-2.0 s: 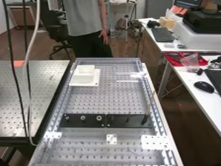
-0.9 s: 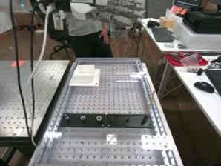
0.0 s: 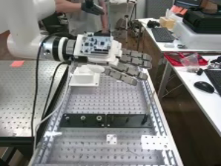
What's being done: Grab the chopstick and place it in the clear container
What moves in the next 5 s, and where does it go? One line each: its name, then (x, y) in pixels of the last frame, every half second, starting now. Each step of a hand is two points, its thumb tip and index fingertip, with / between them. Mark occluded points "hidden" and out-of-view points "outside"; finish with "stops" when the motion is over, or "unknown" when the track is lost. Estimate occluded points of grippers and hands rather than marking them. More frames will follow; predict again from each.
five-fingered robot hand: (131, 57)/(151, 58) (135, 66)/(154, 73) (135, 74)/(153, 82) (135, 82)/(152, 91) (139, 85)/(156, 96) (143, 89)/(160, 98) (146, 93)/(162, 101) (148, 94)/(163, 101) (149, 94)/(162, 100) (150, 96)/(161, 101) (151, 96)/(156, 99)
human hand, in black glove on the left: (101, 8)/(104, 12) (101, 10)/(105, 15) (103, 13)/(107, 17) (105, 15)/(109, 18) (106, 15)/(111, 19) (108, 17)/(112, 20) (110, 18)/(114, 22) (111, 19)/(115, 23) stops

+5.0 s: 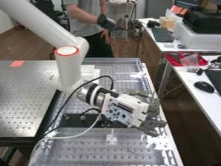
five-fingered robot hand: (151, 96)/(156, 99) (152, 98)/(156, 101) (152, 98)/(156, 101) (150, 99)/(155, 101) (149, 100)/(153, 100) (148, 101)/(151, 100) (151, 99)/(154, 98) (153, 99)/(157, 98) (151, 101)/(158, 100) (150, 103)/(160, 103) (152, 100)/(162, 101)

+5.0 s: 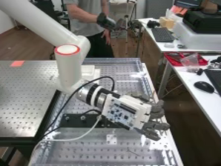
five-fingered robot hand: (152, 100)/(162, 101) (148, 102)/(160, 105) (150, 99)/(163, 103) (151, 99)/(158, 102) (151, 100)/(157, 102) (151, 100)/(156, 103) (151, 100)/(155, 102) (149, 100)/(152, 100) (148, 101)/(151, 101) (152, 99)/(156, 98) (159, 92)/(165, 93)
human hand, in black glove on the left: (112, 20)/(116, 23) (110, 20)/(115, 24) (111, 20)/(116, 24) (112, 20)/(116, 24) (112, 20)/(116, 24) (112, 20)/(116, 24) (112, 20)/(116, 24) (112, 21)/(116, 24) (113, 20)/(116, 23) (115, 17)/(118, 21) (115, 10)/(118, 14)

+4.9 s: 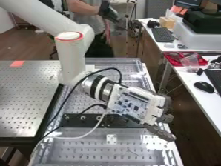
five-fingered robot hand: (158, 95)/(164, 96) (164, 79)/(171, 79) (150, 55)/(157, 55) (139, 49)/(144, 48) (129, 45)/(134, 44) (129, 50)/(134, 49) (129, 55)/(134, 54) (130, 59)/(134, 58) (131, 60)/(135, 59) (131, 60)/(136, 60) (131, 61)/(135, 61)
human hand, in black glove on the left: (115, 12)/(119, 16) (112, 3)/(115, 7) outside outside outside outside outside outside outside outside outside

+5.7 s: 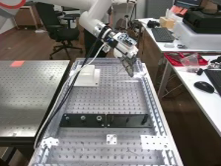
wooden chopstick: (126, 66) (127, 71) (127, 74) stops
five-fingered robot hand: (130, 62)/(135, 62) (131, 58)/(140, 59) (133, 48)/(145, 50) (139, 40)/(155, 41) (151, 37)/(170, 34) (156, 39)/(177, 37) (161, 42)/(182, 40) (162, 41)/(184, 39) (162, 41)/(184, 38) stops

